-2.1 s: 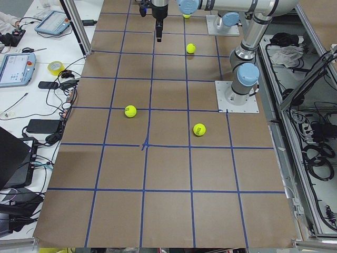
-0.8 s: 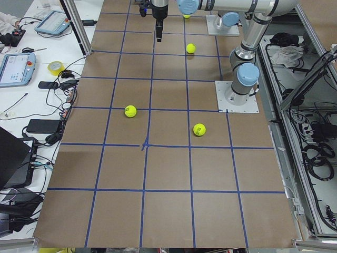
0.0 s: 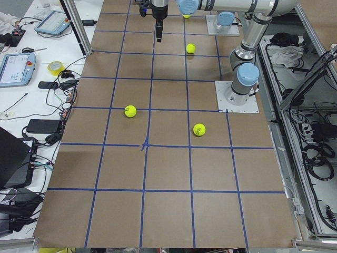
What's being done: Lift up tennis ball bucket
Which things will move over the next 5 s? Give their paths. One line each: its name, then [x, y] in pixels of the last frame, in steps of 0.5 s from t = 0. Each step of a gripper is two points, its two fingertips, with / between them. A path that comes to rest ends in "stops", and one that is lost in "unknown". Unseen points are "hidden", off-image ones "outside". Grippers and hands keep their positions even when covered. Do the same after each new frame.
white tennis ball can with blue rim: hidden hidden hidden hidden hidden hidden hidden [129, 37] [129, 43] [128, 54] [129, 59]
left gripper: outside outside outside outside outside outside outside [124, 37]/[135, 37] [123, 43]/[135, 43] [123, 54]/[134, 54] [123, 50]/[135, 51]

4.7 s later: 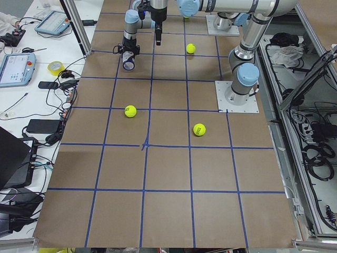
left gripper: [123, 58]/[134, 59] [123, 45]/[135, 46] [123, 34]/[137, 34] outside outside outside outside outside outside outside outside
right gripper: [158, 45]/[158, 42] [157, 47]/[157, 43] [156, 49]/[156, 45] [145, 54]/[145, 50] [135, 59]/[135, 56] [132, 66]/[133, 62] [130, 72]/[131, 68] [130, 75]/[130, 70] [130, 74]/[130, 69] stops

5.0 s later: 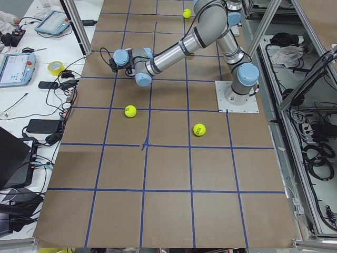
white tennis ball can with blue rim: [130, 61] [127, 59] [124, 57] [126, 55] [129, 53] [131, 51] stops
right gripper: [130, 72]/[130, 69] [126, 63]/[126, 61] [123, 55]/[123, 52] [125, 52]/[125, 49] [127, 48]/[127, 46] [129, 45]/[129, 42] [130, 40]/[130, 37] [132, 35]/[132, 32] [136, 32]/[136, 29] [143, 36]/[143, 32] [150, 39]/[150, 35]

